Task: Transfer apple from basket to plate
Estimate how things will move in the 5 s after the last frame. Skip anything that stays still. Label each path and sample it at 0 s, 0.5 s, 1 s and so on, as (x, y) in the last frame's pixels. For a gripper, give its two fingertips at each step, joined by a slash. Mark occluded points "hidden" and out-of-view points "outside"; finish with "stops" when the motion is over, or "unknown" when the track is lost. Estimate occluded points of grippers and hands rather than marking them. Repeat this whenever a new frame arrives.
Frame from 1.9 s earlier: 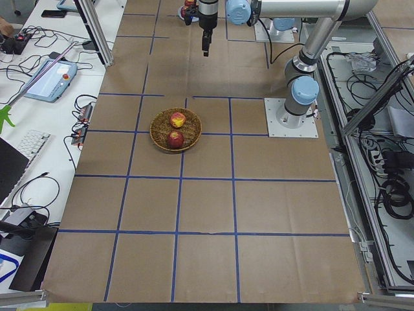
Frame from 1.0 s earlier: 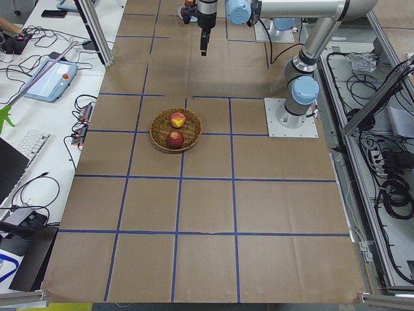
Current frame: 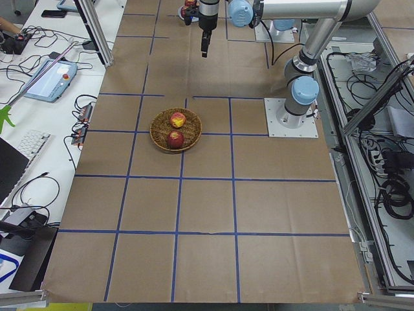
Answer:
red-yellow apple: (178, 120) (178, 120) (178, 120) (178, 120) (178, 120) (178, 120) (177, 118) (174, 110) (177, 94) (180, 77) (184, 60)
robot's left gripper: (205, 57)/(207, 45) (200, 64)/(205, 52) (187, 93)/(195, 82) (175, 111)/(186, 101) (168, 117)/(179, 106) (172, 126)/(182, 114) (174, 126)/(184, 114) (172, 119)/(178, 110) (175, 83)/(180, 75) (182, 63)/(185, 56) (184, 61)/(187, 55)

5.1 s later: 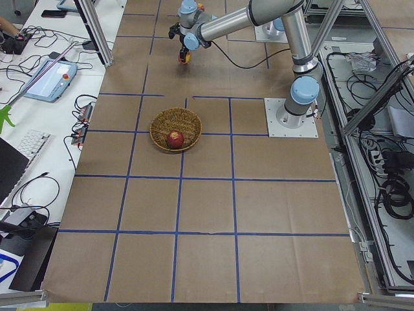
red-yellow apple: (184, 57) (185, 58) (185, 59) (185, 60) (185, 60) (185, 60) (185, 60) (185, 60) (185, 60) (185, 60) (185, 46)
robot's left gripper: (184, 62)/(187, 55) (184, 63)/(188, 56) (183, 61)/(188, 52) (185, 51)/(189, 40) (201, 45)/(204, 34) (211, 47)/(213, 35) (213, 48)/(215, 36) stops
robot's right gripper: outside outside outside outside outside (195, 3)/outside (186, 28)/(189, 19) (183, 50)/(186, 41) (185, 61)/(188, 52) (185, 65)/(188, 56) (183, 63)/(185, 57)

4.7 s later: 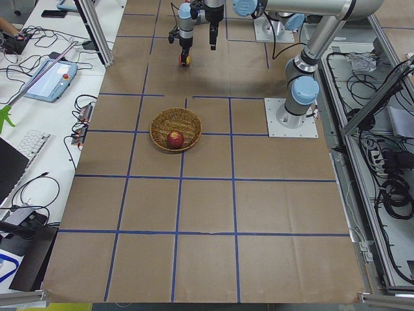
red-yellow apple: (185, 60) (184, 40) (184, 20) (185, 8) (188, 3) stops
robot's right gripper: (185, 65)/(188, 56) (181, 61)/(183, 54) (179, 36)/(182, 30) (185, 1)/outside outside outside (192, 4)/outside (193, 4)/outside (193, 3)/outside outside outside

